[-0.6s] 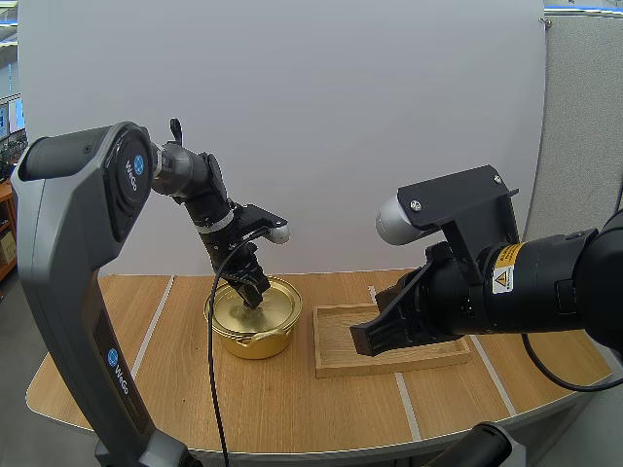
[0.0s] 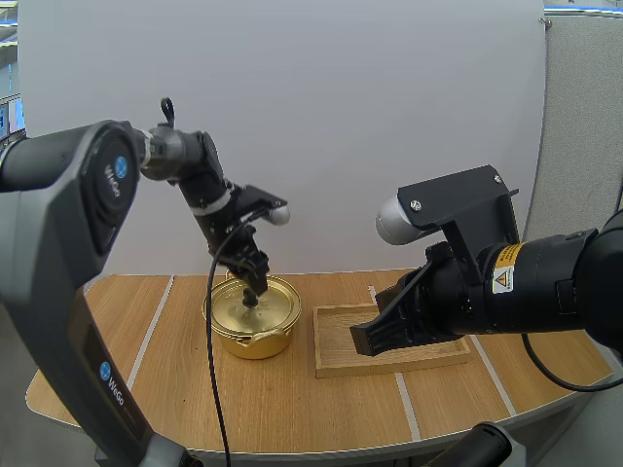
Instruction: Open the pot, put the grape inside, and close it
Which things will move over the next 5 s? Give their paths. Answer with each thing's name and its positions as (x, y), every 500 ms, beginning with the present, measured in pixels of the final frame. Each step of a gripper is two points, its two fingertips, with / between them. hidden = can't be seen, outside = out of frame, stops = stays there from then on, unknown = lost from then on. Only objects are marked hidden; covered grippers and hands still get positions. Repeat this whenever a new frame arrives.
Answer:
robot's left gripper: (256, 249)/(276, 267) (248, 185)/(273, 207) (227, 123)/(262, 150) (207, 83)/(217, 90) (217, 177)/(217, 178) (224, 221)/(224, 221) (183, 201)/(183, 201) (164, 201)/(165, 201) (179, 286)/(179, 286) (199, 325)/(199, 325) (202, 330)/(202, 330)
robot's right gripper: (404, 294)/(404, 294) (404, 294)/(404, 294) (404, 294)/(404, 294) (404, 294)/(404, 294) (412, 291)/(412, 291) (446, 234)/(446, 234) (454, 224)/(454, 224) (444, 247)/(444, 247) (424, 310)/(424, 310) (429, 345)/(429, 345) (429, 345)/(429, 345)

